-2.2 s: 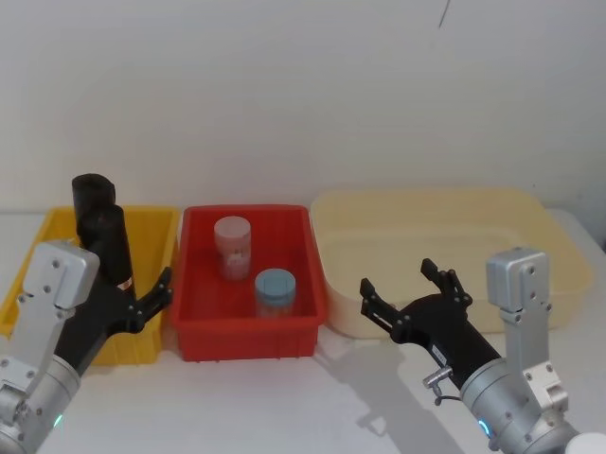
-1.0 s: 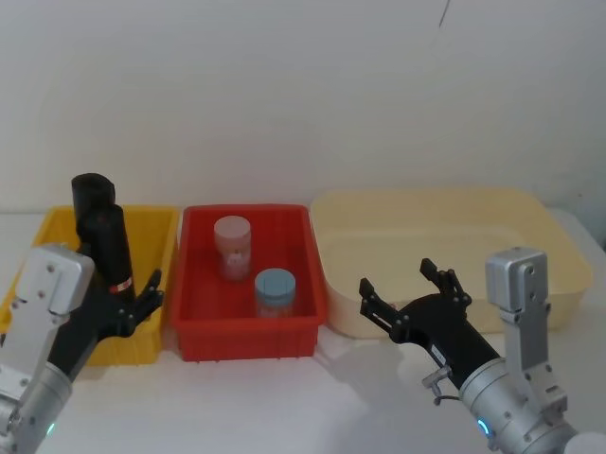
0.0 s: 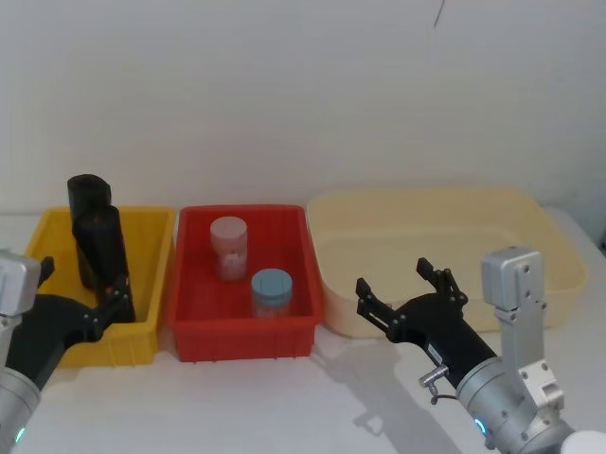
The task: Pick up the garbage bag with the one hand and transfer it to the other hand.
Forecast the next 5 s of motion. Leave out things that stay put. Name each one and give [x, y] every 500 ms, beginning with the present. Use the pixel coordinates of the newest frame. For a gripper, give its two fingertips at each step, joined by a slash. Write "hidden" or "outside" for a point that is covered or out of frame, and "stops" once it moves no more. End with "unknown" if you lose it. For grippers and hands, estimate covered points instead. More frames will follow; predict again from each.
black garbage bag roll: [107, 267] [107, 267] [107, 267] [109, 266] [111, 256] [122, 225] [163, 187] [239, 176] [290, 179] [325, 191] [361, 203]
robot's left gripper: [58, 257]/[128, 276] [67, 247]/[133, 265] [73, 241]/[136, 259] [91, 233]/[145, 249] [106, 224]/[137, 233] [109, 186]/[138, 197] [163, 144]/[190, 160] [241, 133]/[265, 152] [327, 140]/[348, 161] [363, 155]/[382, 175] [369, 162]/[388, 181]

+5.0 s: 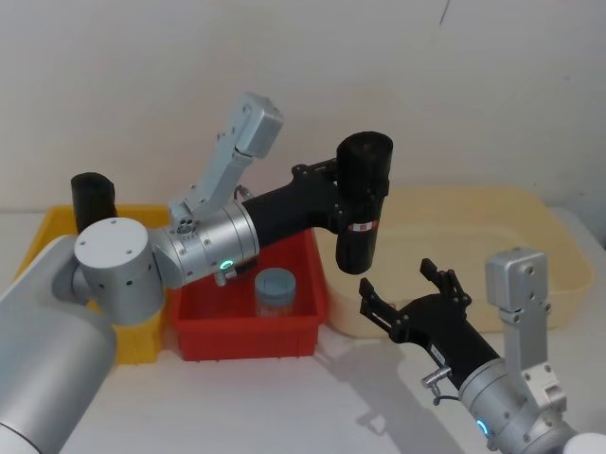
black garbage bag roll: [361, 203] [362, 205] [362, 205] [362, 205] [361, 205] [358, 205] [360, 204] [372, 199] [385, 194] [452, 178] [487, 226]
robot's left gripper: [369, 162]/[388, 181] [370, 164]/[390, 183] [371, 165]/[390, 184] [371, 165]/[390, 184] [371, 165]/[390, 184] [371, 165]/[390, 184] [367, 161]/[396, 188] [360, 156]/[401, 195] stops
robot's right gripper: [360, 278]/[418, 258] [352, 272]/[411, 253] [336, 269]/[395, 249] [327, 254]/[385, 236] [320, 241]/[376, 225] [328, 232]/[361, 223] [329, 231]/[358, 223] [330, 230]/[359, 222] [360, 216]/[389, 210] [428, 194]/[457, 190] [467, 188]/[509, 184]

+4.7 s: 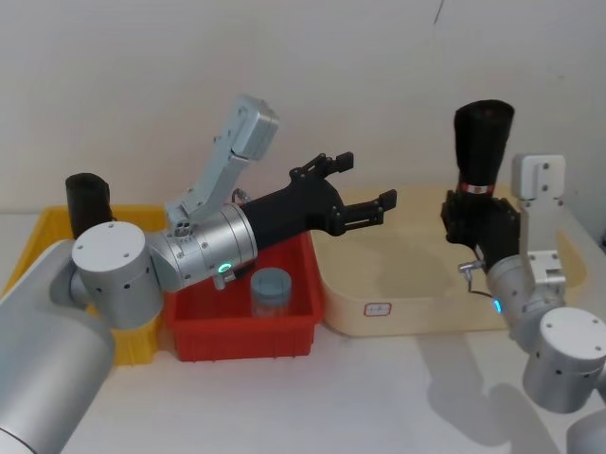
black garbage bag roll: [478, 171] [492, 245] [503, 247] stops
robot's left gripper: [360, 156]/[401, 195] [360, 156]/[401, 195] [360, 156]/[401, 195] [350, 151]/[392, 191] [293, 136]/[342, 177] [212, 143]/[267, 182] [177, 150]/[235, 188] [167, 152]/[226, 190] stops
robot's right gripper: [453, 190]/[482, 187] [466, 185]/[517, 179] [454, 165]/[516, 153] [422, 169]/[483, 152] [388, 191]/[447, 171] [336, 215]/[394, 192] [288, 250]/[344, 224] [267, 279]/[322, 250] [257, 296]/[311, 265] [250, 299]/[304, 270] [239, 298]/[292, 268]

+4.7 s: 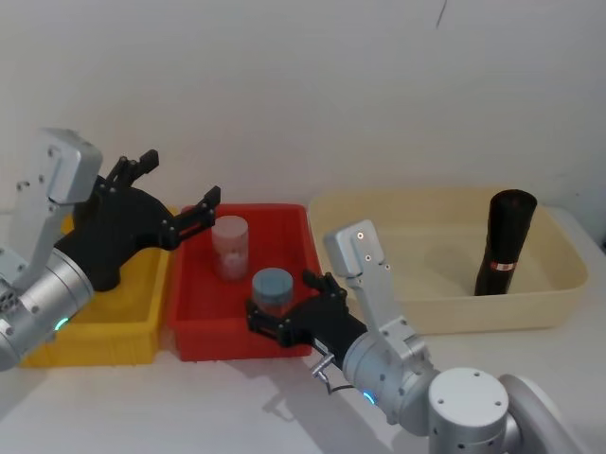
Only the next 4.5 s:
clear jar with blue lid: [274, 296] [274, 296] [274, 296] [274, 296] [274, 296] [274, 295] [277, 288] [292, 233] [332, 248] [373, 264]
robot's right gripper: [247, 299]/[301, 270] [234, 296]/[287, 266] [231, 291]/[284, 262] [241, 284]/[293, 258] [242, 287]/[293, 260] [249, 284]/[286, 262] [256, 273]/[291, 253] [275, 208]/[312, 192] [334, 165]/[373, 154] [351, 194]/[397, 177]

